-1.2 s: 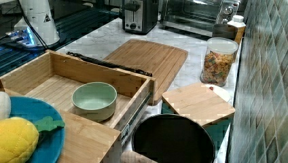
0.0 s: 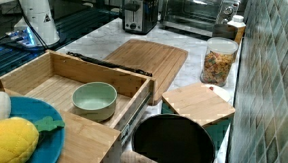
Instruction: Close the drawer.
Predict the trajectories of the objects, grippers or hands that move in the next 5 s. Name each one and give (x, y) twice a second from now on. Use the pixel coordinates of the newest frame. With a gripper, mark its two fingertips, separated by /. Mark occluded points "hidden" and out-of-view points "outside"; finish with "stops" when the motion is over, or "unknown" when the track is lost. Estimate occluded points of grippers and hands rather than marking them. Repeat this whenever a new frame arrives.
wooden drawer with black handle: (81, 90) (81, 90) (81, 90) (81, 90) (81, 90) (78, 92) (75, 95) (60, 108) (44, 121) (33, 131) (31, 133)
light green bowl: (94, 101) (94, 101) (94, 101) (94, 101) (94, 101) (91, 104) (88, 106) hidden hidden hidden hidden
black robot gripper: outside outside (140, 43)/(144, 44) (136, 54)/(139, 55) (131, 65)/(135, 66) (122, 69)/(126, 70) (113, 73)/(117, 73) (100, 87)/(105, 88) (88, 101)/(92, 103) (77, 112)/(82, 114) (75, 113)/(80, 115)

